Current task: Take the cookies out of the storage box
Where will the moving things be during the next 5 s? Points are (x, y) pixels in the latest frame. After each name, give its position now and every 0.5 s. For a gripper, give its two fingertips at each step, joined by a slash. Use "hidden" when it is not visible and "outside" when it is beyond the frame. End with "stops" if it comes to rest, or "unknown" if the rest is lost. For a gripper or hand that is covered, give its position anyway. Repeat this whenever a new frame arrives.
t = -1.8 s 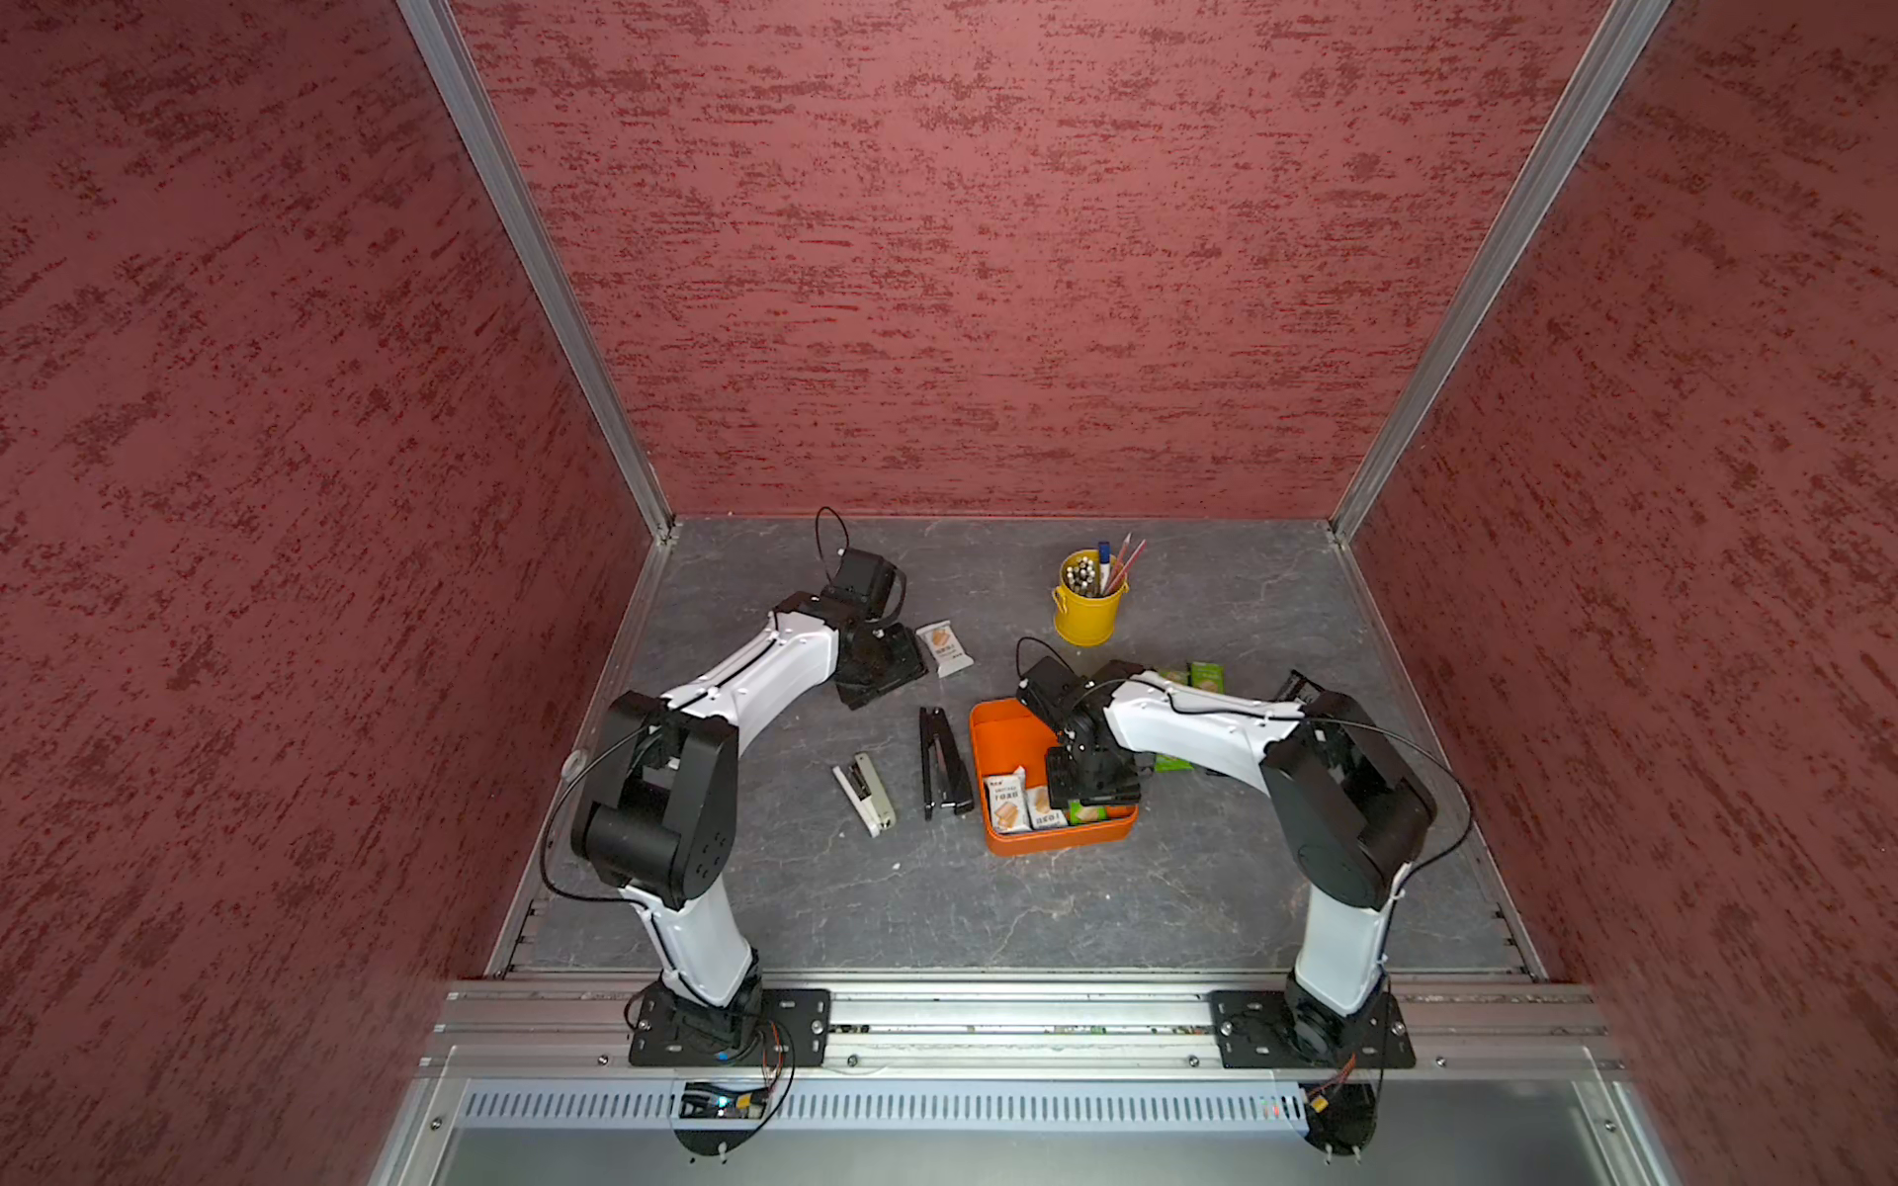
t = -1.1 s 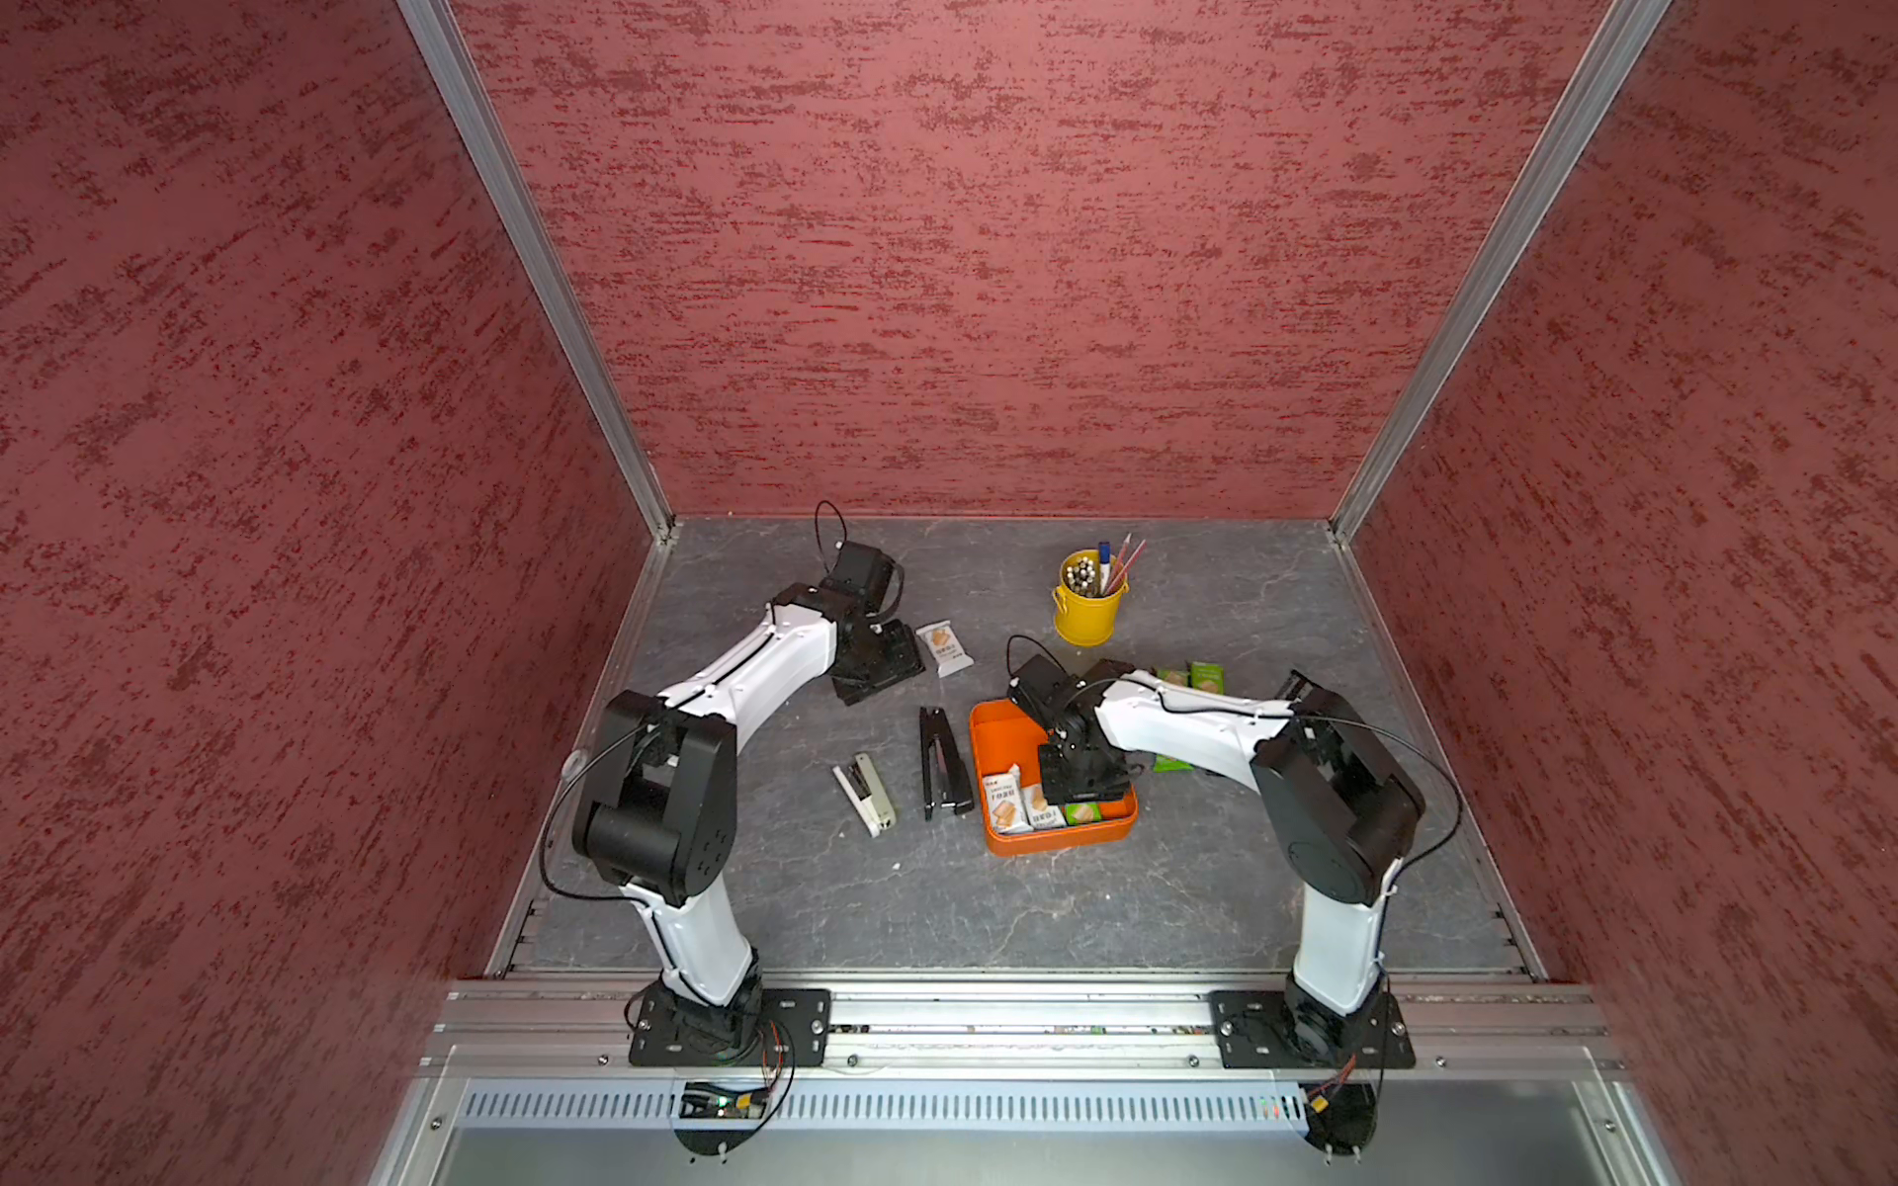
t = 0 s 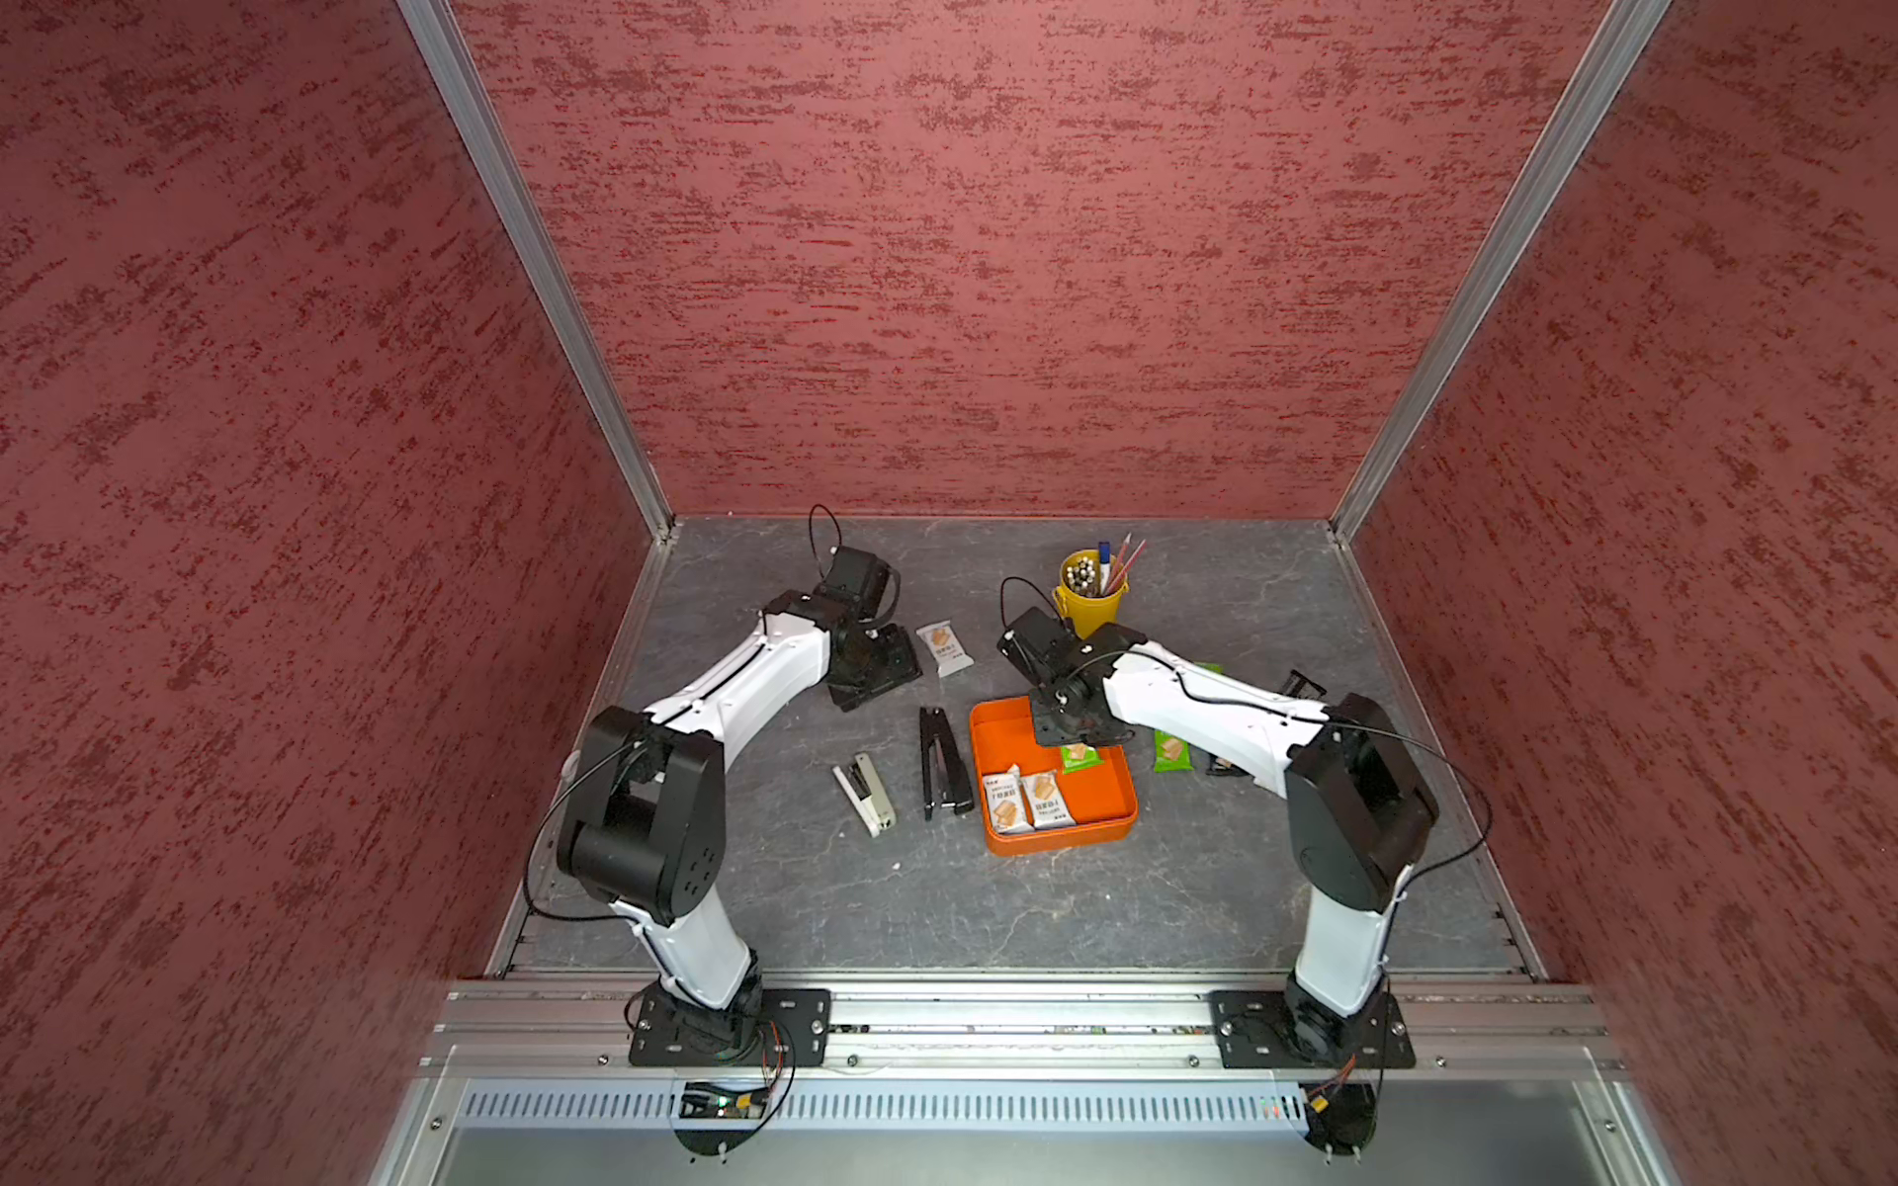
green cookie packet: (1077, 753) (1151, 759) (1162, 783) (1173, 807) (1180, 821) stops
robot's left gripper: (875, 694)/(917, 674) (907, 702)/(952, 683) (955, 723)/(1006, 709) (986, 761)/(1040, 749) (1002, 764)/(1057, 753) (1028, 797)/(1082, 787) (1032, 795)/(1085, 784) (1037, 794)/(1089, 784) (1035, 782)/(1088, 774) (1039, 793)/(1088, 790) (1045, 793)/(1079, 791)
robot's right gripper: (1057, 726)/(1089, 722) (1110, 729)/(1147, 725) (1166, 783)/(1204, 781) (1166, 813)/(1202, 812) (1159, 792)/(1199, 792) (1153, 747)/(1206, 750) (1163, 751)/(1216, 756) stops

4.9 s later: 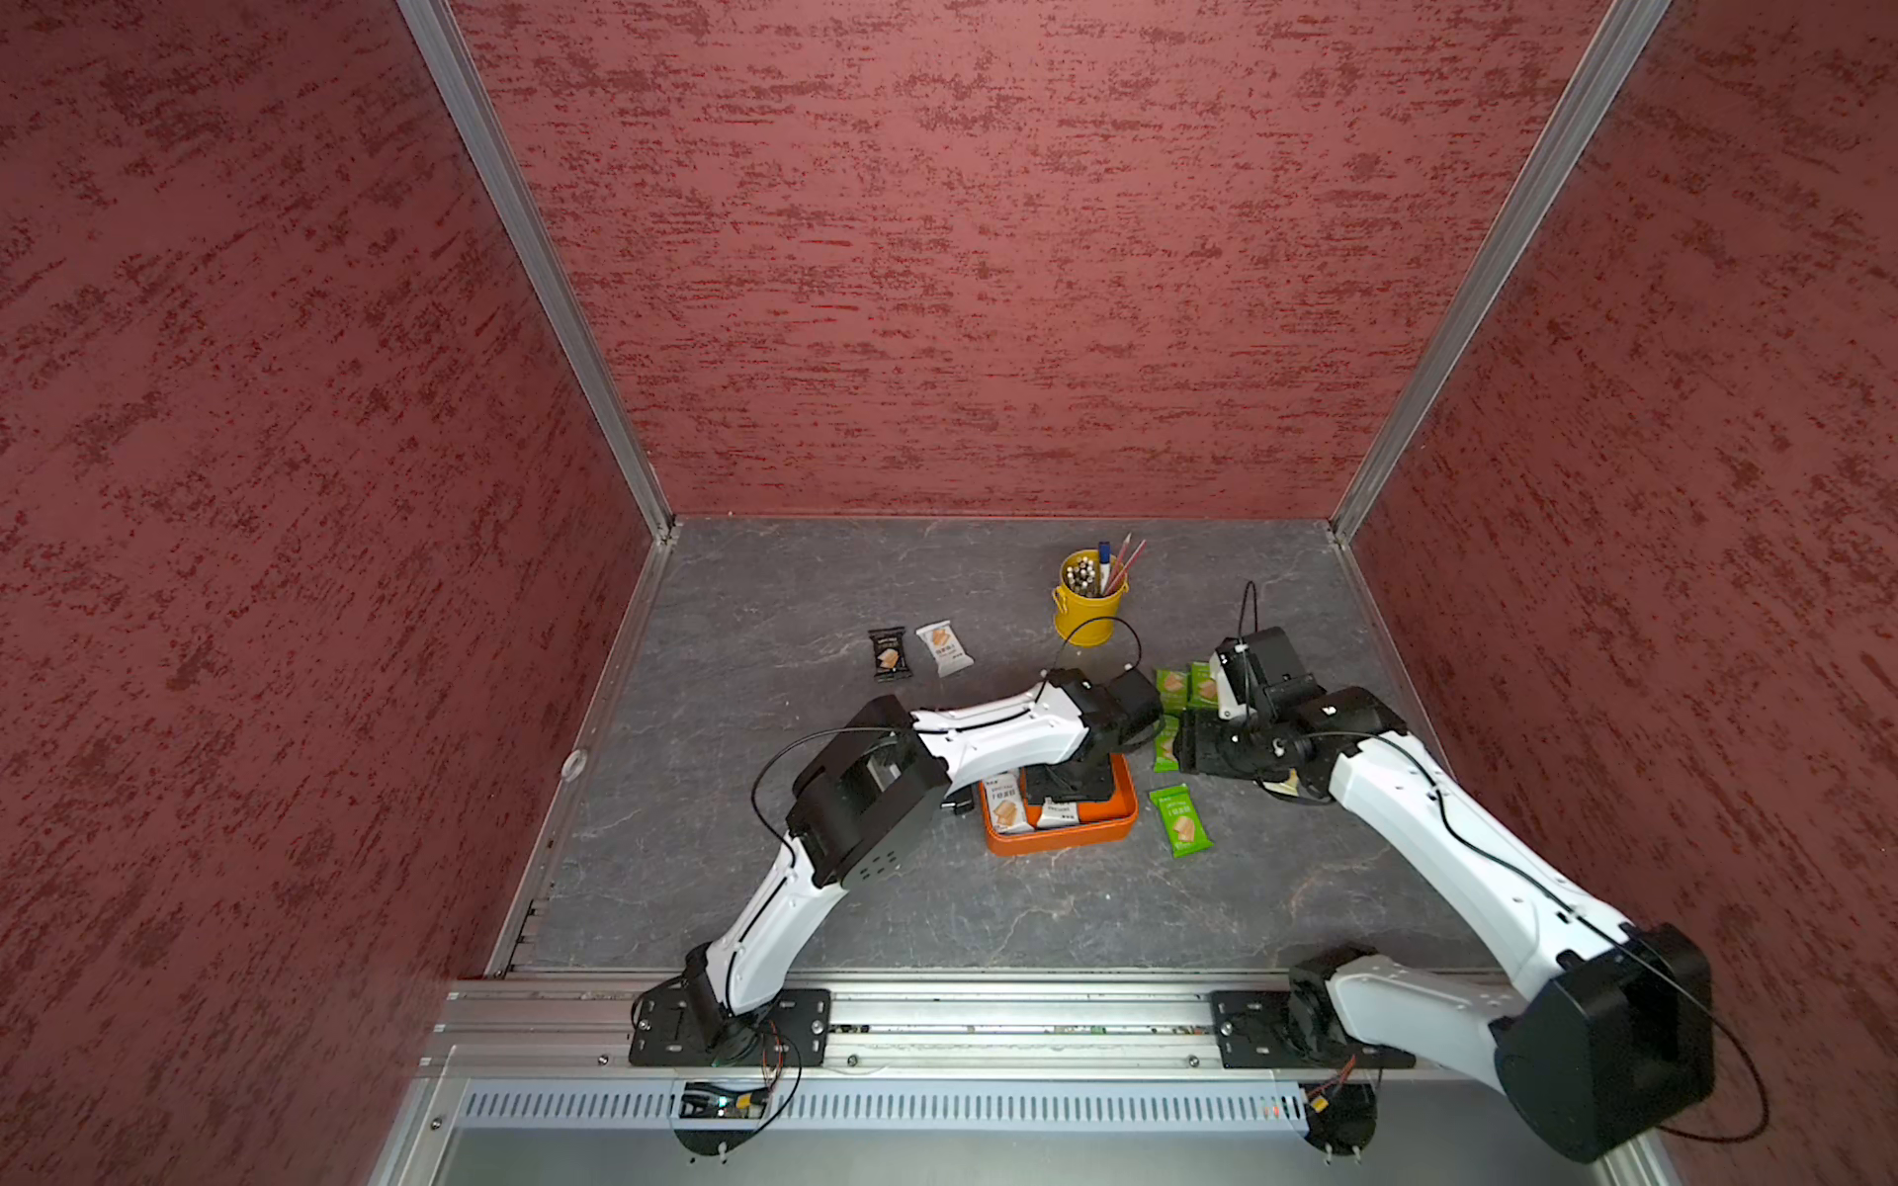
white cookie packet: (1056, 801) (1057, 787) (1050, 763) (991, 700) (867, 683) (841, 696) stops
robot's left gripper: (1042, 794)/(1082, 792) (1048, 788)/(1075, 786) (1040, 752)/(1067, 748) (975, 675)/(1002, 668) (850, 676)/(874, 665) (825, 691)/(847, 680) (819, 702)/(859, 682) (895, 700)/(942, 682) (982, 765)/(1034, 754) (1004, 788)/(1057, 780) (1006, 798)/(1060, 790)
robot's right gripper: (1176, 748)/(1229, 754) (1177, 748)/(1230, 754) (1176, 751)/(1228, 757) (1141, 736)/(1187, 750) (1103, 693)/(1145, 710) (1099, 687)/(1142, 705) (1103, 688)/(1146, 707) (1111, 696)/(1154, 713) (1114, 722)/(1157, 736) (1124, 724)/(1167, 737) (1138, 728)/(1183, 741)

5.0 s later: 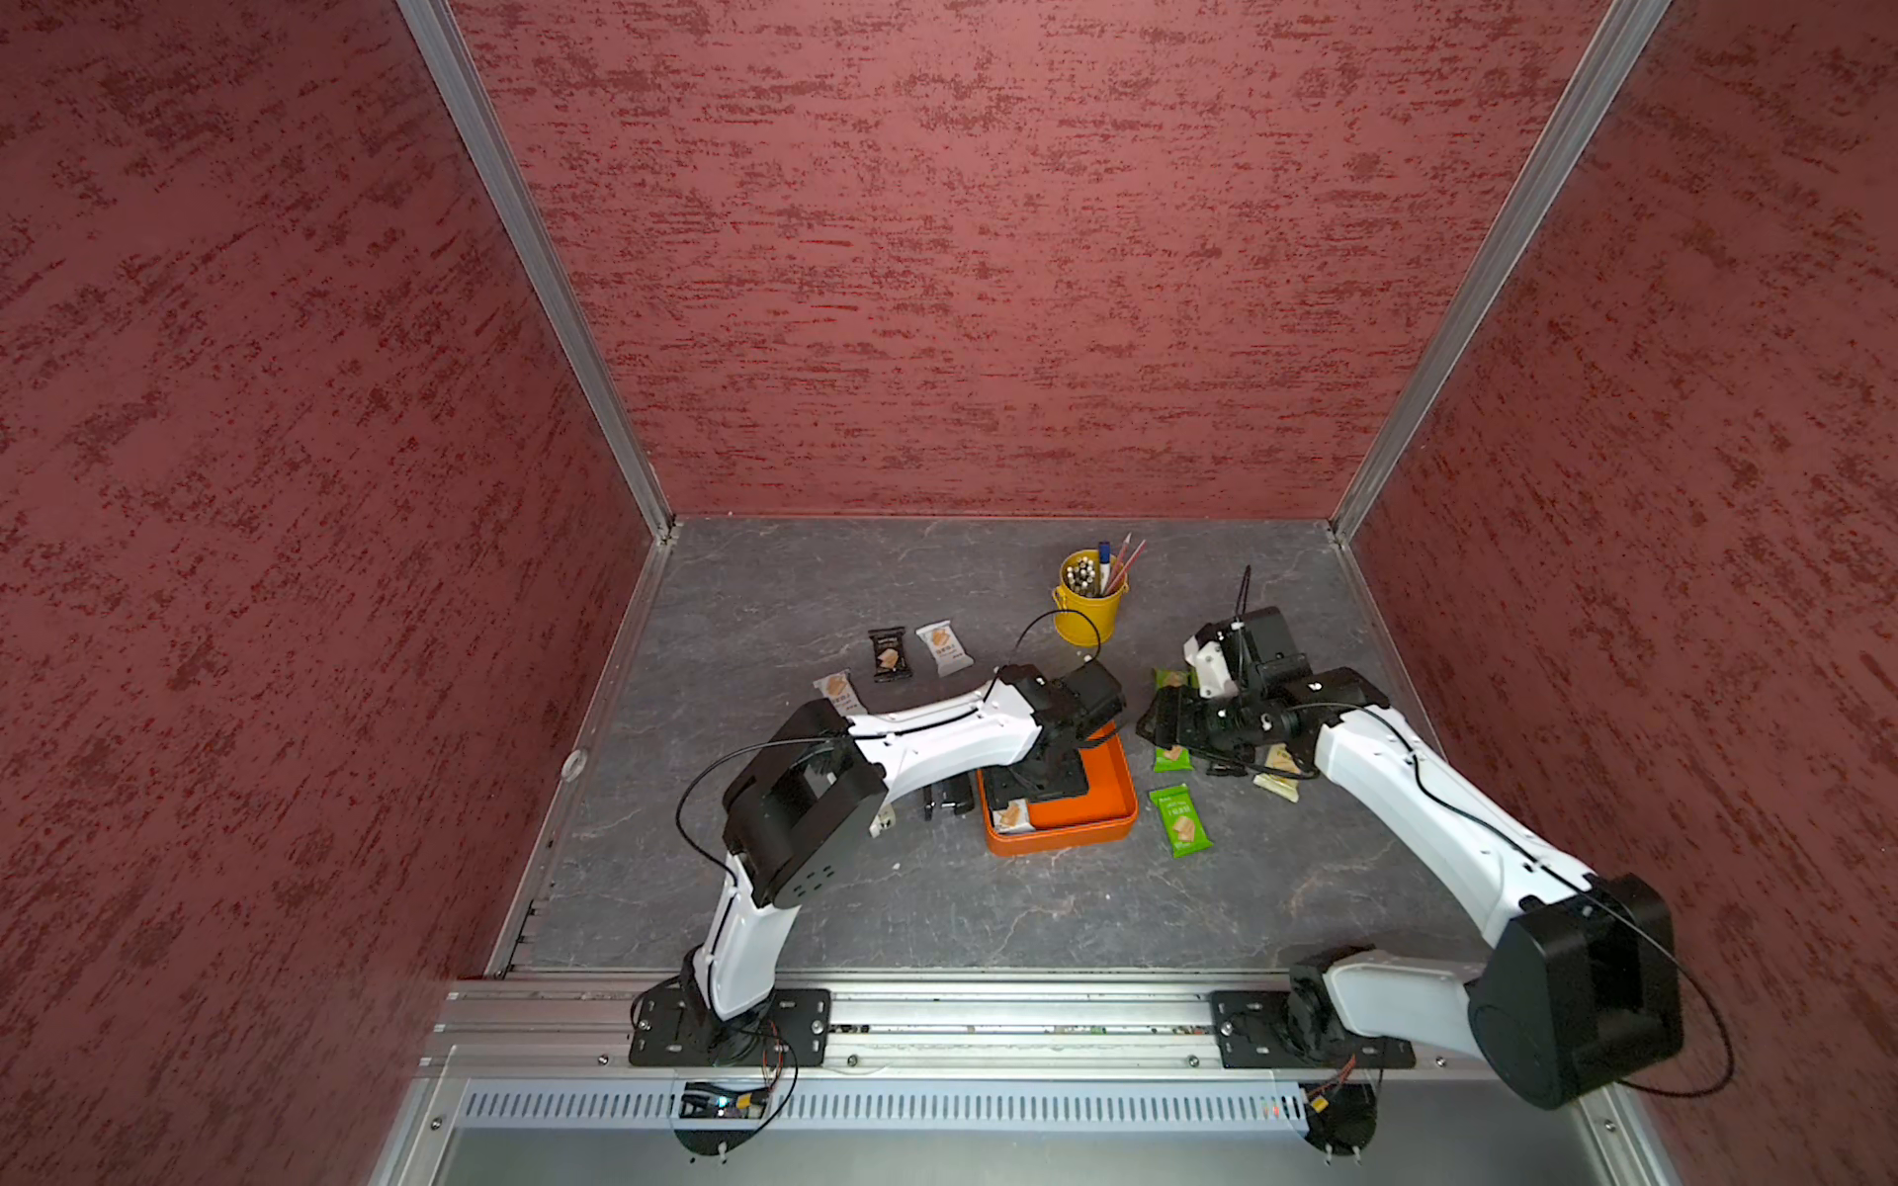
white cookie packet: (1011, 806) (1025, 806) (1035, 806) (1044, 804) (1052, 801) (1057, 801) (1059, 799) (1061, 794) (1064, 788) (1053, 771) (1018, 743)
robot's left gripper: (1007, 798)/(1061, 789) (1028, 784)/(1080, 774) (1004, 788)/(1061, 778) (1016, 799)/(1073, 788) (1032, 760)/(1086, 749) (1020, 790)/(1076, 779) (1031, 798)/(1085, 787) (1036, 777)/(1074, 769) (1046, 771)/(1071, 765) (1042, 750)/(1068, 742) (1013, 732)/(1040, 724)

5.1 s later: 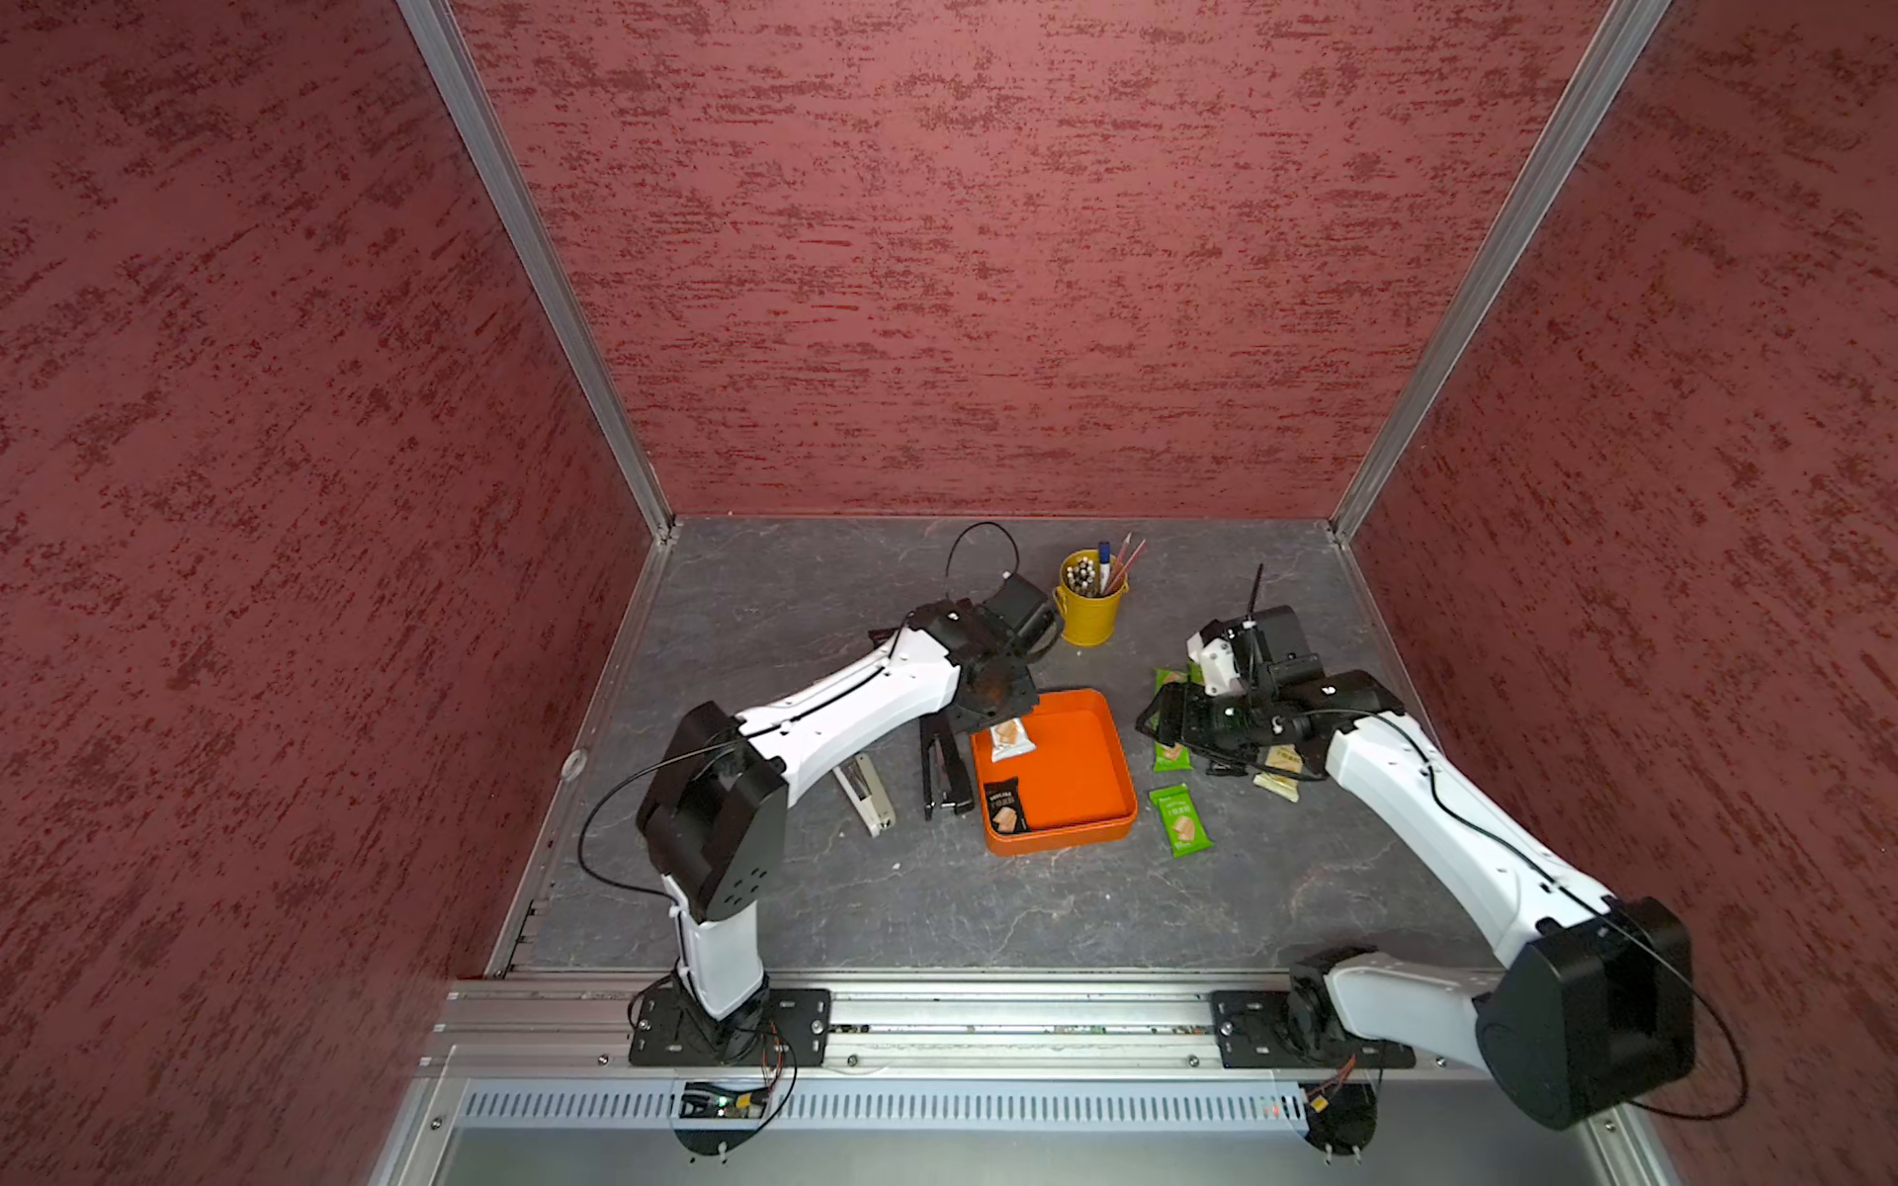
white cookie packet: (1008, 735) (866, 723) hidden (765, 726) stops
robot's left gripper: (986, 714)/(1012, 705) (827, 727)/(852, 712) (791, 749)/(812, 732) (823, 732)/(850, 713) (920, 758)/(958, 739) (1008, 779)/(1057, 768) (1007, 798)/(1059, 790) (1008, 792)/(1060, 784) (1012, 767)/(1064, 759) (996, 819)/(1051, 815) (1006, 802)/(1061, 795)
robot's right gripper: (1136, 726)/(1179, 739) (1062, 688)/(1104, 701) (1045, 675)/(1087, 687) (1044, 712)/(1088, 721) (1038, 769)/(1078, 770) (1089, 758)/(1137, 758) (1137, 757)/(1193, 761) (1154, 752)/(1210, 757) stops

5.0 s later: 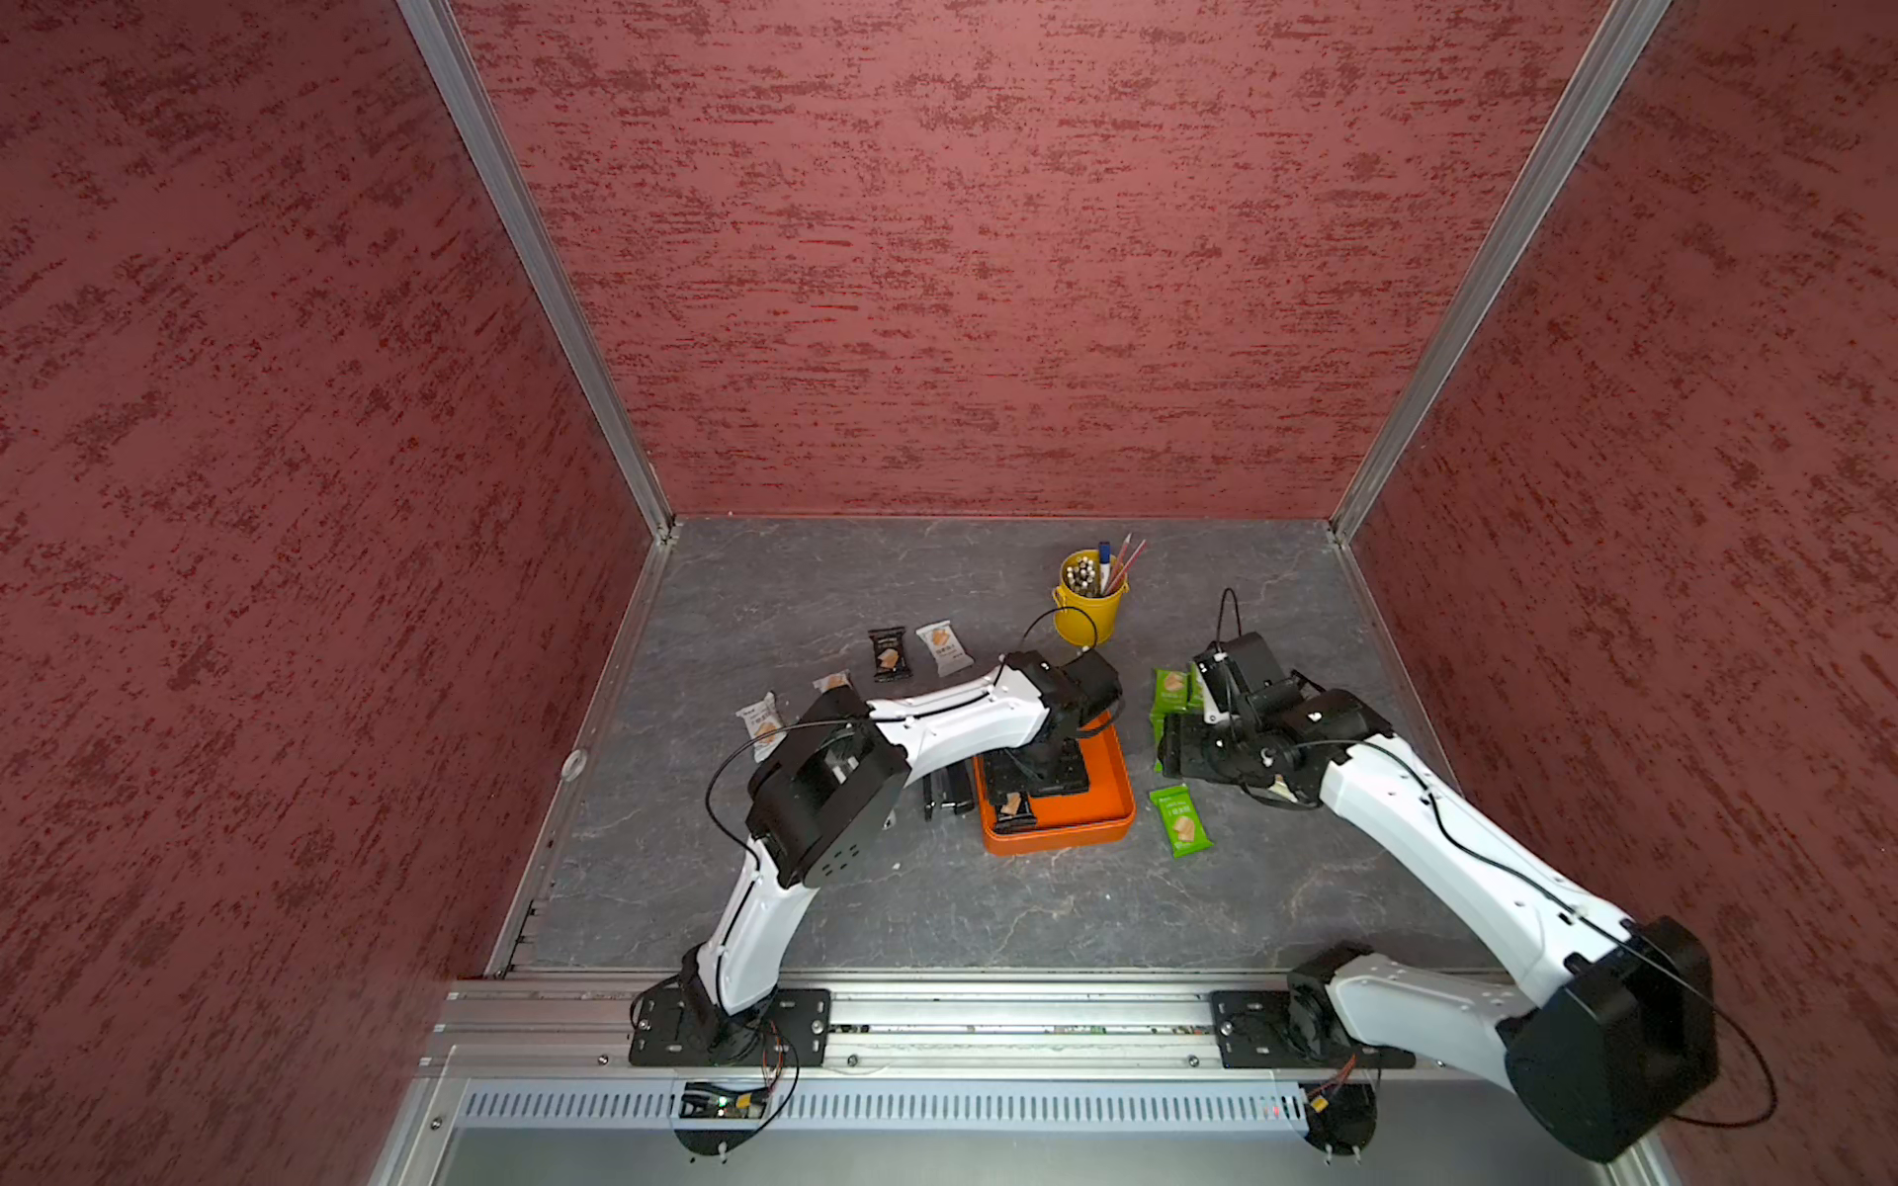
black cookie packet: (1011, 801) (1011, 786) (1011, 783) (1023, 783) (1022, 773) (1010, 748) (963, 740) (847, 775) (810, 801) stops
robot's left gripper: (1006, 799)/(1061, 792) (1004, 776)/(1058, 766) (994, 788)/(1043, 781) (1005, 784)/(1048, 779) (1012, 783)/(1042, 780) (1008, 761)/(1038, 756) (952, 731)/(981, 721) (822, 776)/(849, 759) (800, 812)/(826, 793) (782, 812)/(832, 778) (716, 680)/(788, 656)
robot's right gripper: (1162, 752)/(1217, 758) (1163, 750)/(1218, 756) (1163, 750)/(1218, 757) (1160, 745)/(1216, 752) (1160, 747)/(1216, 753) (1163, 744)/(1219, 751) (1141, 734)/(1192, 744) (1112, 699)/(1160, 714) (1109, 697)/(1156, 712) (1118, 679)/(1169, 690) (1207, 679)/(1260, 686)

